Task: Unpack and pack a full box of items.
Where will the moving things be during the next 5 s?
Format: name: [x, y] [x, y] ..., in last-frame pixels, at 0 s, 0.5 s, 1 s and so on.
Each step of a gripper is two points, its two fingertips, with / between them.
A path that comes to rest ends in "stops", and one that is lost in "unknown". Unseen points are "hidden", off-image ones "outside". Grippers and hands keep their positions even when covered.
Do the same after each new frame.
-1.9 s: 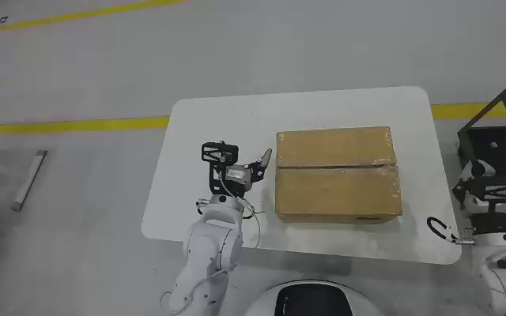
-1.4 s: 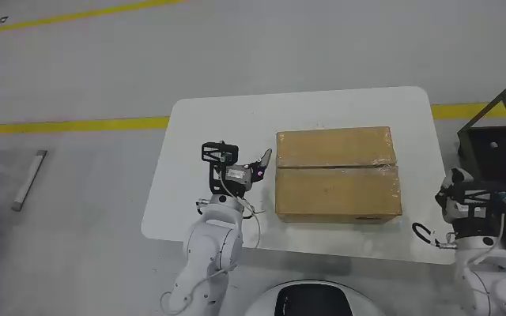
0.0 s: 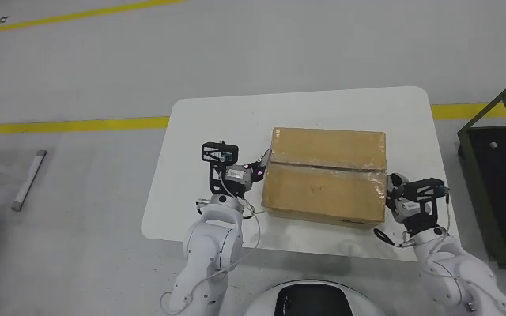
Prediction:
brown cardboard box: [326, 177] [318, 174] [313, 172] stops
clear tape strip: [327, 167] [319, 163] [314, 161] [314, 161] [314, 161] [314, 161] [314, 161] [314, 161] [314, 161] [289, 154] [248, 146]
robot's left gripper: [221, 145]/[274, 153] [221, 145]/[274, 153] [260, 143]/[311, 168] [285, 145]/[333, 180] [300, 146]/[343, 187] [320, 143]/[347, 190] [334, 143]/[349, 179] [342, 151]/[352, 183] [342, 153]/[349, 172] [329, 140]/[329, 140] [234, 101]/[235, 102]
robot's right gripper: [385, 176]/[386, 176] [372, 165]/[372, 165] [398, 161]/[398, 161] [435, 167]/[436, 167] [438, 168]/[439, 168] [443, 172]/[444, 172] [444, 170]/[445, 170] [441, 168]/[441, 168] [441, 166]/[441, 166] [440, 159]/[441, 159] [410, 149]/[411, 149]

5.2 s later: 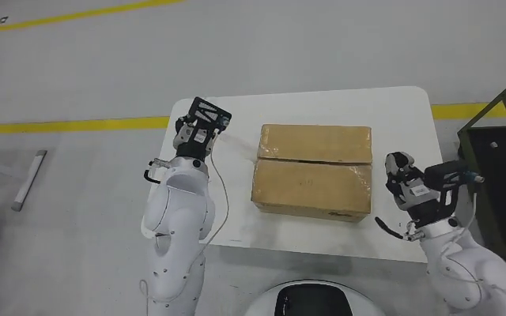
brown cardboard box: [313, 172] [312, 172] [312, 172] [312, 172] [312, 172] [312, 172] [312, 171] [313, 175] [316, 184] stops
clear tape strip: [232, 145] [224, 156] [232, 155] [240, 154] [241, 154] [241, 154] [240, 153] [241, 156] [244, 162] [246, 164] hidden
robot's left gripper: [201, 108]/[202, 108] [182, 121]/[190, 125] [136, 118]/[186, 134] [114, 119]/[175, 136] [252, 121]/[294, 159] [300, 128]/[323, 173] [293, 125]/[311, 165] [307, 143]/[307, 144] [311, 151]/[312, 154] [300, 89]/[316, 135] [299, 93]/[315, 138]
robot's right gripper: [385, 154]/[386, 154] [358, 167]/[358, 167] [358, 169]/[359, 169] [361, 168]/[361, 168] [416, 149]/[417, 149] [449, 158]/[450, 158] [450, 158]/[450, 158] [446, 157]/[447, 157] [444, 158]/[444, 158] [446, 158]/[447, 158] [443, 161]/[444, 161]

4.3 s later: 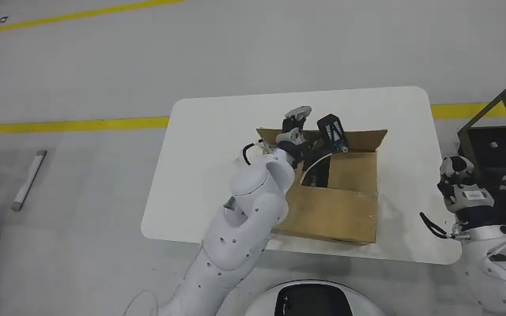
brown cardboard box: [318, 185] [318, 182] [318, 180] [318, 177] [318, 177] [318, 177] [318, 177] [318, 177] [317, 179] [315, 169] [313, 163]
robot's left gripper: [300, 107]/[315, 141] [301, 92]/[315, 137] [296, 86]/[324, 130] [255, 110]/[300, 147] [239, 119]/[286, 152] [239, 119]/[286, 152] [239, 119]/[286, 152] [239, 119]/[286, 152] [239, 119]/[286, 152] [240, 121]/[287, 154] [268, 125]/[307, 167]
robot's right gripper: [444, 157]/[444, 157] [448, 161]/[449, 161] [434, 160]/[435, 160] [394, 191]/[394, 191] [390, 203]/[406, 183] [369, 221]/[390, 190] [360, 222]/[379, 193] [359, 209]/[368, 194] [353, 211]/[359, 201] [360, 197]/[361, 197] [370, 183]/[370, 183]

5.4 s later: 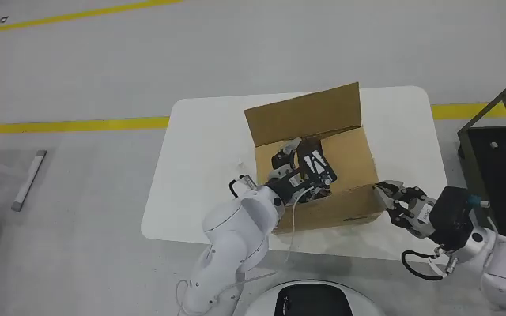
brown cardboard box: [313, 162] [314, 163] [316, 167] [319, 179] [319, 182] [319, 182] [314, 186] [311, 190] [316, 189] [320, 189] [320, 189]
white spray bottle: hidden hidden hidden [311, 190] [311, 190] [310, 191] [304, 193] [299, 195] [308, 194] [315, 194] [315, 194]
round metal flange: hidden hidden hidden hidden hidden hidden hidden [316, 198] [324, 199] [330, 199] [330, 199]
robot's left gripper: [292, 138]/[323, 188] [306, 149]/[334, 204] [316, 164]/[339, 223] [294, 150]/[325, 202] [297, 148]/[330, 198] [297, 148]/[330, 198] [285, 155]/[320, 198] [264, 158]/[292, 195] [274, 169]/[275, 169] [263, 153]/[281, 163] [209, 126]/[250, 157]
robot's right gripper: [371, 187]/[372, 186] [397, 195]/[420, 160] [382, 191]/[382, 190] [369, 223]/[370, 222] [364, 229]/[364, 229] [403, 186]/[403, 186] [367, 210]/[367, 210] [375, 202]/[375, 202] [378, 187]/[378, 186] [369, 187]/[369, 187] [379, 176]/[379, 176]

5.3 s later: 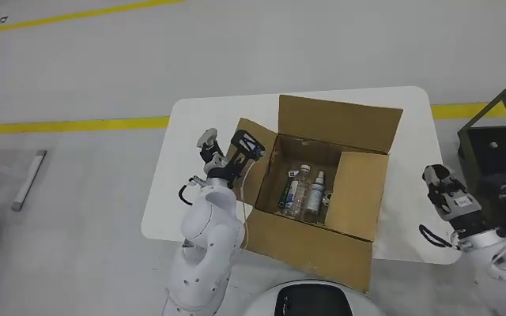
brown cardboard box: [320, 189] [320, 189] [317, 187] [310, 183] [308, 182] [308, 182] [308, 182] [308, 182] [310, 182] [315, 181] [315, 181]
clear plastic bottle: [298, 192] [298, 192] [296, 191] [288, 190] stops
white spray bottle: [315, 194] [315, 194] [314, 193] [305, 190] stops
round metal flange: [330, 199] [330, 199] [329, 198] [321, 193] stops
robot's left gripper: [205, 131]/[242, 162] [205, 139]/[238, 171] [210, 129]/[247, 164] [250, 124]/[296, 163] [310, 155]/[360, 192] [304, 165]/[352, 190] [304, 189]/[344, 193] [327, 193]/[364, 193] [369, 185]/[413, 199] [397, 198]/[447, 221] [389, 198]/[439, 219]
robot's right gripper: [424, 166]/[425, 166] [405, 178]/[406, 178] [378, 176]/[378, 176] [363, 163]/[364, 163] [388, 170]/[389, 170] [408, 185]/[408, 185] [401, 191]/[401, 191] [392, 194]/[393, 194] [439, 172]/[460, 178] [473, 166]/[478, 177] [428, 180]/[434, 187]

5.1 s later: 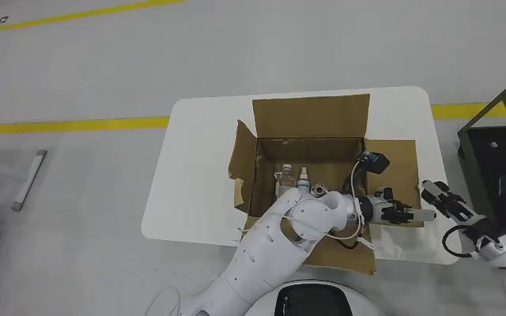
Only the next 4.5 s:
robot's left gripper: [389, 197]/[439, 219] [381, 190]/[430, 212] [300, 162]/[342, 194] [282, 167]/[323, 197] [282, 169]/[321, 200] [257, 179]/[300, 194] [261, 183]/[302, 196] [273, 184]/[293, 190] [268, 184]/[298, 194] [269, 187]/[294, 196]
robot's right gripper: [422, 181]/[427, 186] [414, 187]/[414, 187] [419, 186]/[419, 186] [420, 185]/[420, 185] [418, 182]/[418, 182] stops

